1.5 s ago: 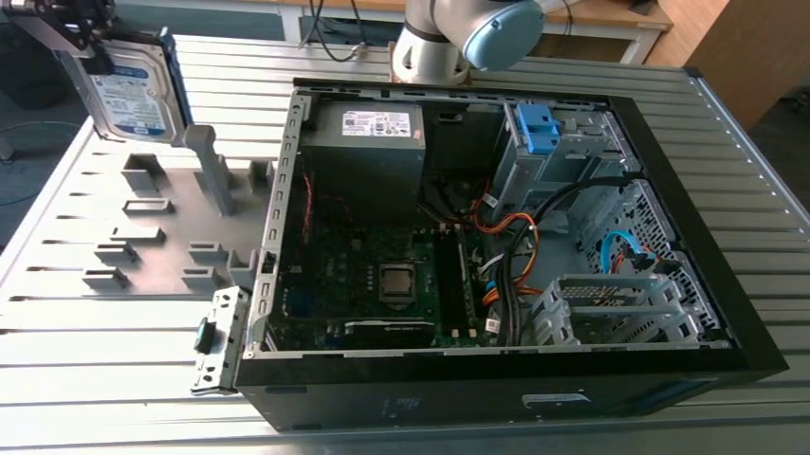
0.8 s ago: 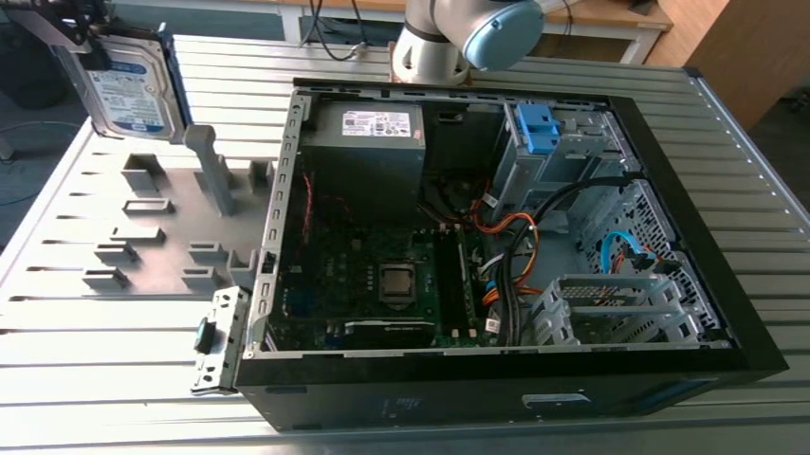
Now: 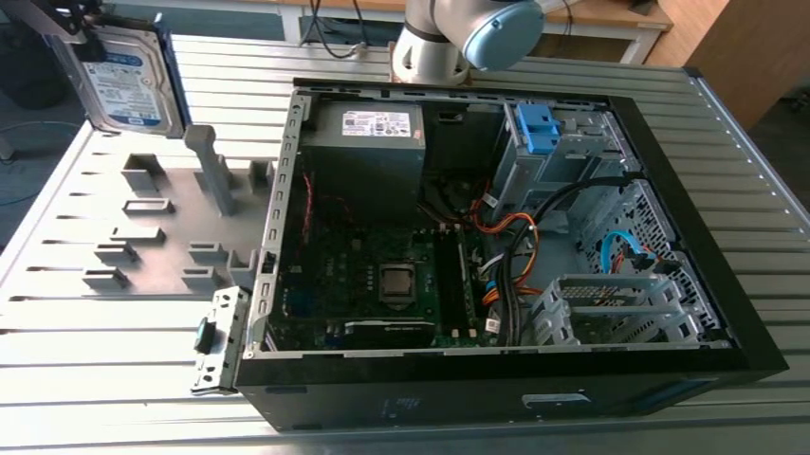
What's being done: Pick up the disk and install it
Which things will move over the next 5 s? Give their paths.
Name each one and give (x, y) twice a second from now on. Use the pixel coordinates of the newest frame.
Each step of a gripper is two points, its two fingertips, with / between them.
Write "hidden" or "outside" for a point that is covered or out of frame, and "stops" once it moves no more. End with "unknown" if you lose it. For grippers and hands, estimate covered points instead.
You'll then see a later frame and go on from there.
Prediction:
hard disk in blue caddy: (121, 76) (118, 70) (115, 64) (112, 58) (109, 52) (103, 39) (95, 24) (88, 9) (80, 0) (70, 0) (60, 0)
gripper: (109, 49)/(99, 64) (105, 42)/(95, 57) (102, 35)/(92, 51) (100, 31)/(90, 47) (96, 23)/(85, 38) (86, 3)/(75, 18) outside outside outside outside outside

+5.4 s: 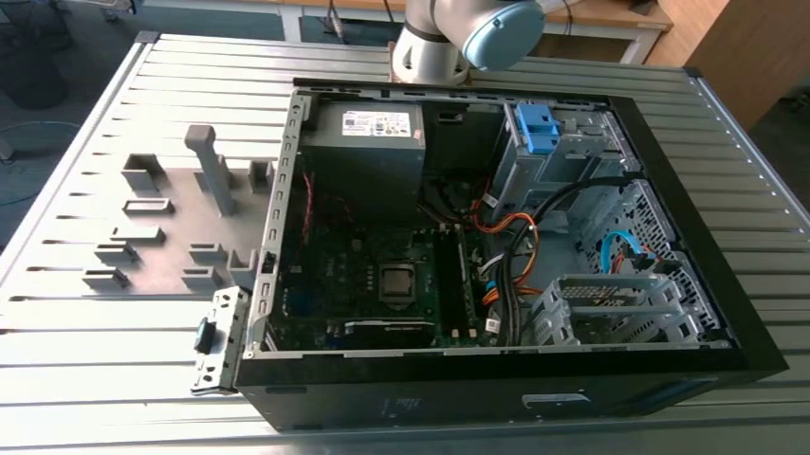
hard disk in blue caddy: (52, 0) (49, 0) (46, 0) (48, 0) (57, 0) (75, 0) (96, 0) (123, 0) (147, 0) (171, 0) (193, 0)

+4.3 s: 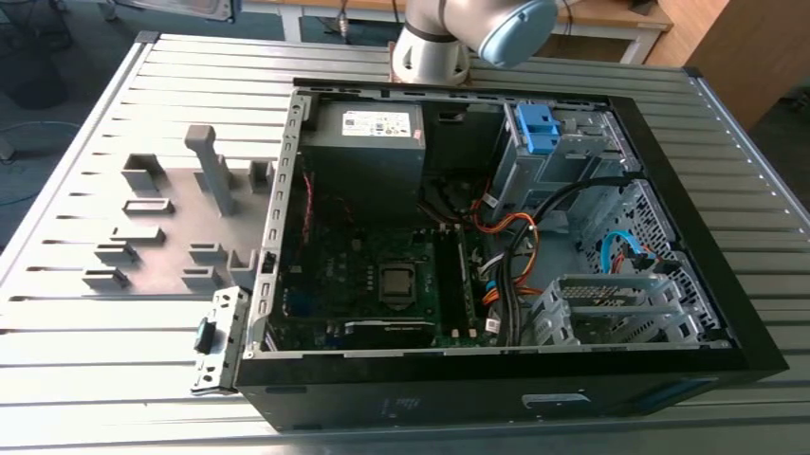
hard disk in blue caddy: (162, 0) (184, 0) (206, 0) (228, 0) (250, 0) (272, 0) (295, 0) (317, 0) (341, 0) (366, 0) (384, 0)

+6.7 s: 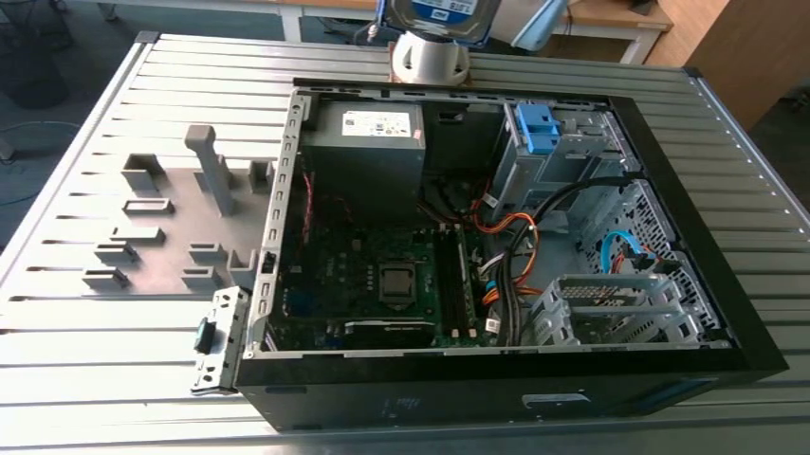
hard disk in blue caddy: (444, 0) (463, 0) (479, 0) (498, 0) (515, 0) (529, 0) (538, 0) (542, 0) (546, 0) (553, 0) (559, 5)

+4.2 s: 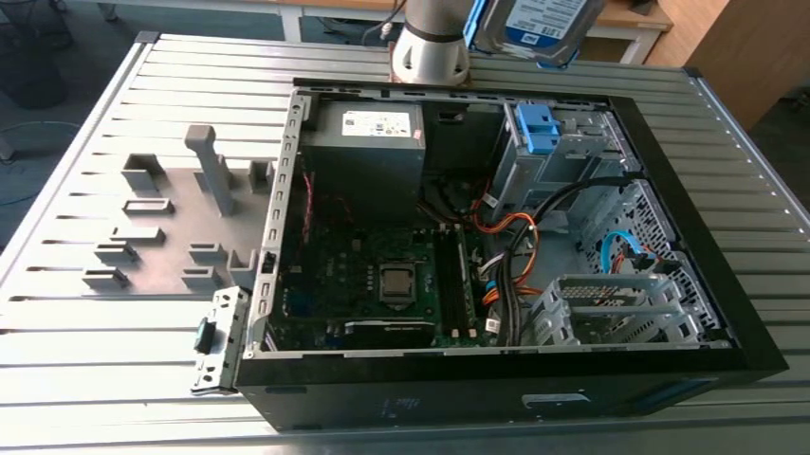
hard disk in blue caddy: (548, 0) (556, 1) (562, 8) (570, 16) (577, 27) (585, 38) (593, 48) (601, 58) (609, 68) (617, 78) (624, 88)
gripper: outside outside outside outside outside outside outside/(607, 0) outside/(615, 11) outside/(623, 22) (616, 8)/(631, 34) (624, 18)/(640, 46)

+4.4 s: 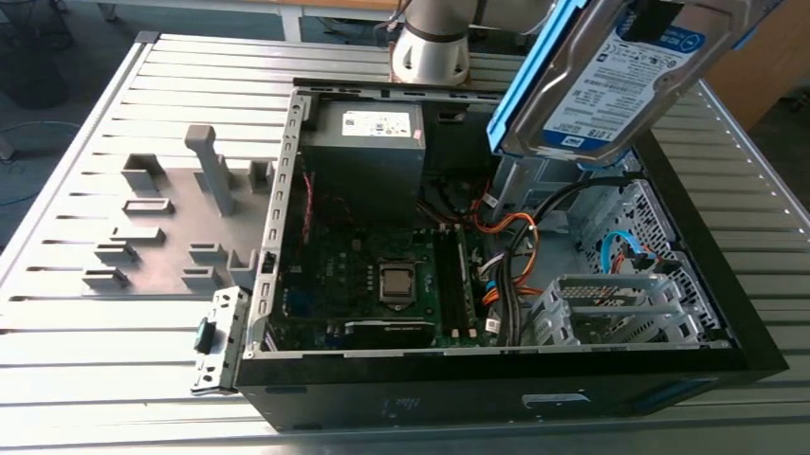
hard disk in blue caddy: (615, 76) (623, 86) (631, 97) (639, 107) (647, 118) (655, 129) (664, 141) (672, 152) (680, 165) (689, 184) (691, 190)
gripper: (614, 5)/(629, 31) (622, 16)/(638, 44) (630, 28)/(647, 57) (639, 40)/(657, 71) (648, 52)/(668, 85) (657, 65)/(678, 101) (666, 78)/(689, 115) (676, 91)/(700, 131) (685, 105)/(711, 147) (697, 121)/(725, 167) (701, 127)/(730, 173)

